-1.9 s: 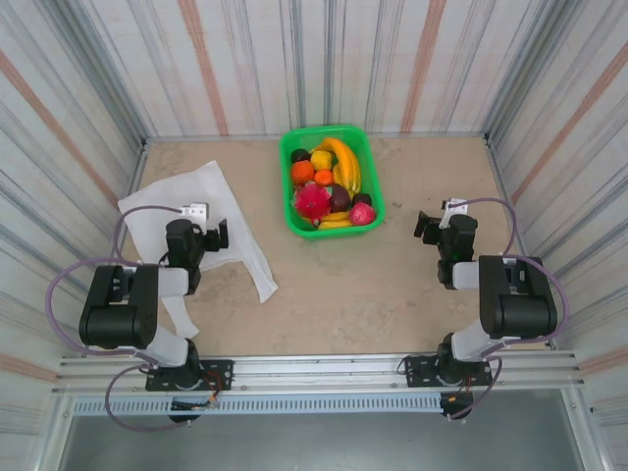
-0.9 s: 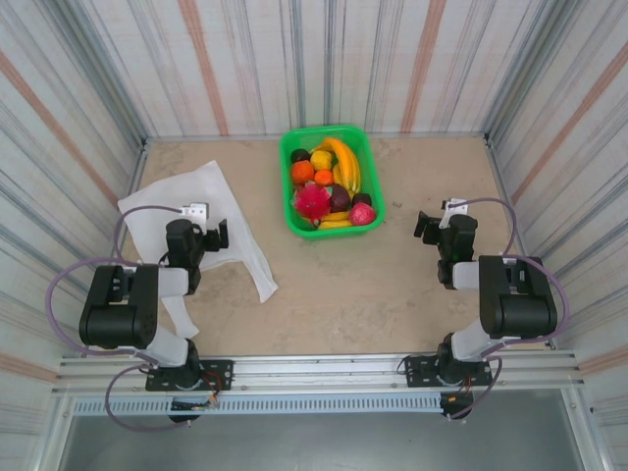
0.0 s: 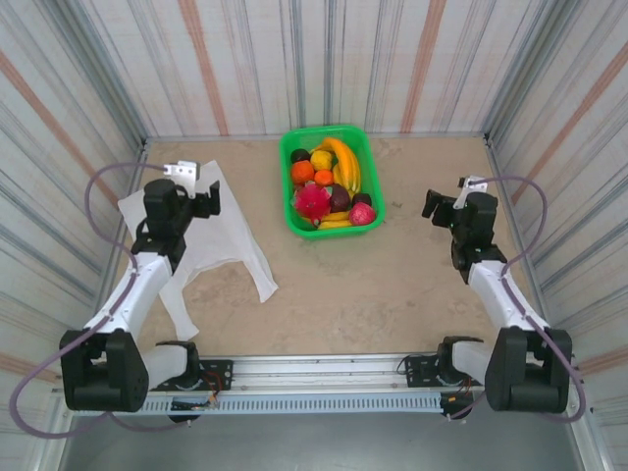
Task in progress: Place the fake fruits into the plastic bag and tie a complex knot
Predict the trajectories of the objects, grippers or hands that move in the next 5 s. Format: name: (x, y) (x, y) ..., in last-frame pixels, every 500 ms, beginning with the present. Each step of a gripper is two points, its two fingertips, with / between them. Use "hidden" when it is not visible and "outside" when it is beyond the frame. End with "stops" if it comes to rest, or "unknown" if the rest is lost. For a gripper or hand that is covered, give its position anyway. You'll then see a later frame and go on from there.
white plastic bag: (193, 229) (193, 229) (193, 229) (193, 229) (193, 227) (202, 220) (214, 211) (227, 202) (246, 204) (251, 206) (258, 210)
robot's left gripper: (182, 181)/(217, 185) (190, 212)/(218, 229) (206, 241)/(225, 264) (203, 248)/(220, 271) (205, 241)/(218, 260) (212, 245)/(212, 246) (204, 199)/(204, 199) (210, 172)/(210, 172) (228, 171)/(228, 171) (229, 174)/(229, 174) (214, 168)/(227, 168)
robot's right gripper: (429, 192)/(462, 199) (420, 204)/(451, 211) (418, 209)/(449, 216) (417, 210)/(448, 217) (414, 213)/(446, 218) (414, 214)/(445, 220) (403, 215)/(433, 217) (332, 231)/(356, 219) (275, 192)/(302, 177) (274, 163)/(282, 160) (308, 173)/(308, 173)

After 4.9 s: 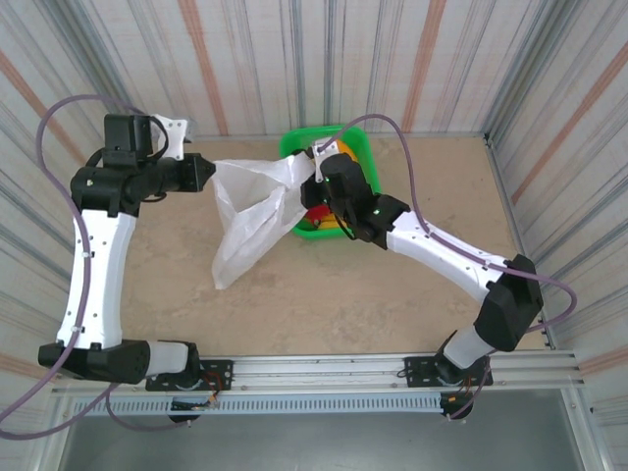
white plastic bag: (256, 209) (268, 213) (279, 216) (278, 213) (274, 208) (271, 204) (263, 195) (247, 187) (239, 186) (242, 190) (243, 193)
robot's left gripper: (210, 169)/(214, 169) (213, 168)/(237, 159) (241, 213)/(270, 197) (251, 192)/(255, 191) (233, 200)/(233, 200) (243, 185)/(243, 185) (230, 177)/(230, 177) (203, 178)/(203, 178) stops
robot's right gripper: (305, 172)/(305, 172) (313, 170)/(313, 170) (315, 174)/(315, 174) (316, 179)/(316, 179) (329, 181)/(330, 181) (308, 187)/(335, 181) (335, 209)/(364, 204) (329, 199)/(362, 206) (309, 185)/(341, 199) (303, 191)/(335, 203) (299, 195)/(329, 206)

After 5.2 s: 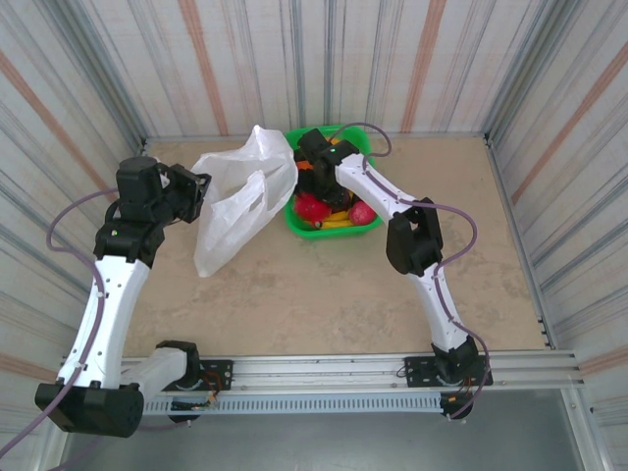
white plastic bag: (242, 193) (244, 196) (247, 199) (255, 202) (262, 202) (268, 196) (274, 191) (277, 187) (280, 190) (280, 196) (284, 199)
pink dragon fruit: (312, 205) (315, 209) (333, 198) (358, 199) (361, 209) (338, 209) (315, 209) (305, 206) (306, 200) (310, 197) (307, 194)
robot's left gripper: (208, 178)/(208, 178) (210, 180)/(210, 180) (215, 182)/(215, 182) (230, 182)/(230, 182) (244, 176)/(244, 176) (249, 176)/(249, 176) (260, 176)/(260, 176) (271, 179)/(271, 179) (269, 191)/(269, 191) (269, 201)/(269, 201) (274, 206)/(274, 206)
robot's right gripper: (300, 195)/(328, 205) (304, 198)/(332, 207) (320, 178)/(345, 193) (352, 176)/(374, 194) (360, 198)/(378, 217) (319, 216)/(337, 233) (302, 190)/(318, 209) (294, 187)/(311, 211) (299, 180)/(314, 205) (303, 174)/(317, 201) (305, 172)/(317, 200)

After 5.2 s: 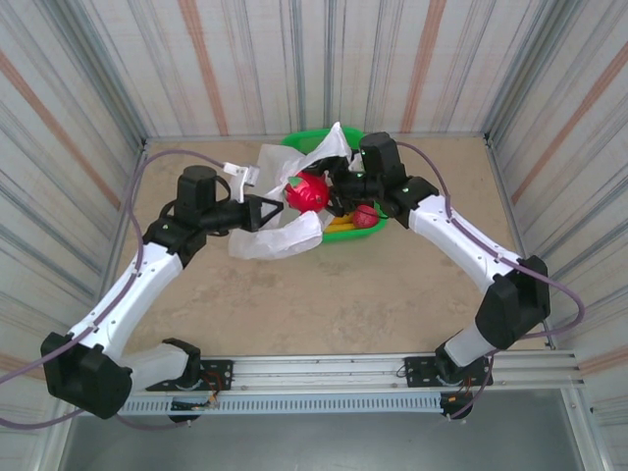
white plastic bag: (286, 199) (287, 203) (290, 204) (275, 209) (272, 213) (268, 217) (264, 217) (262, 212) stops
pink dragon fruit: (306, 193) (307, 196) (306, 195) (285, 195) hidden hidden hidden hidden hidden hidden hidden
robot's left gripper: (282, 207)/(282, 207) (279, 191)/(279, 191) (285, 186)/(285, 186) (271, 187)/(271, 187) (261, 193)/(261, 193) (261, 195)/(261, 195) (253, 196)/(253, 196) (242, 192)/(242, 192) (236, 195)/(236, 195) stops
robot's right gripper: (300, 170)/(313, 198) (300, 182)/(319, 206) (298, 180)/(318, 202) (277, 181)/(300, 200) (264, 191)/(293, 207) (263, 189)/(293, 204) (278, 193)/(309, 205) (331, 200)/(362, 213) (347, 196)/(383, 199) (339, 198)/(373, 194) (327, 200)/(357, 196)

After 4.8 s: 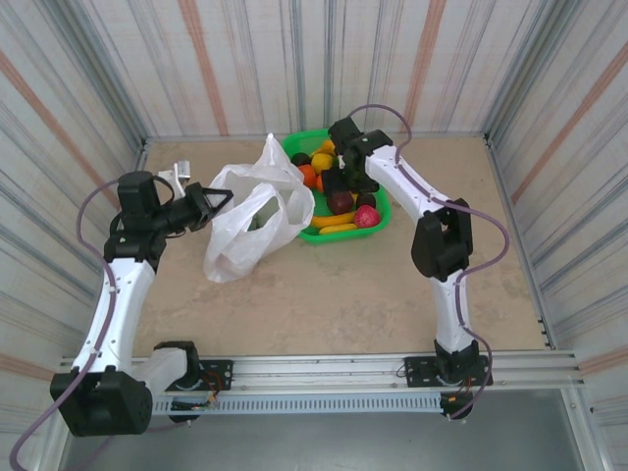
dark maroon fruit: (339, 200) (339, 200) (339, 199) (339, 199) (340, 198) (340, 195) (344, 189) (347, 187) (333, 190) (307, 193) (280, 188)
robot's right gripper: (328, 194)/(360, 190) (324, 203)/(352, 200) (323, 208)/(350, 206) (326, 207)/(349, 204) (327, 206)/(349, 204) (330, 203)/(352, 201) (332, 194)/(355, 192) (337, 194)/(361, 193) (322, 207)/(346, 202) (292, 209)/(314, 201) (265, 204)/(287, 196)

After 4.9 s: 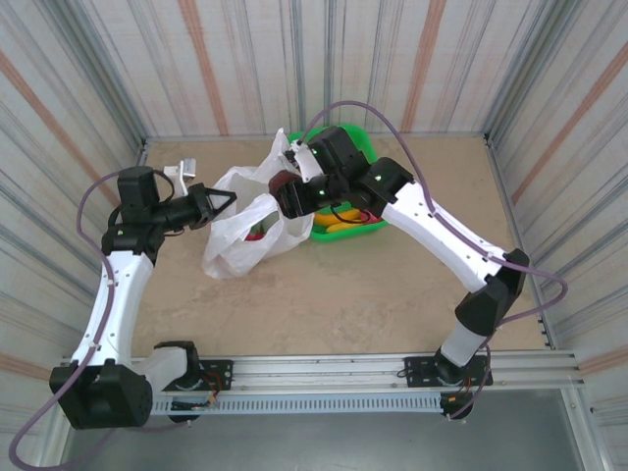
white plastic bag: (258, 213) (255, 215) (252, 217) (251, 217) (252, 218) (254, 219) (255, 218) (256, 221) stops
dark maroon fruit: (285, 186) (261, 196) (256, 207) hidden (265, 228) (265, 228) (265, 230) (267, 232) (269, 235) stops
robot's right gripper: (272, 206)/(294, 198) (247, 214)/(267, 205) (244, 225)/(265, 217) (244, 226)/(266, 217) (244, 227)/(271, 217) (245, 227)/(272, 217) (260, 224)/(288, 213) (289, 214)/(318, 206) (331, 197)/(364, 194) (353, 209)/(386, 207) (354, 215)/(385, 211)

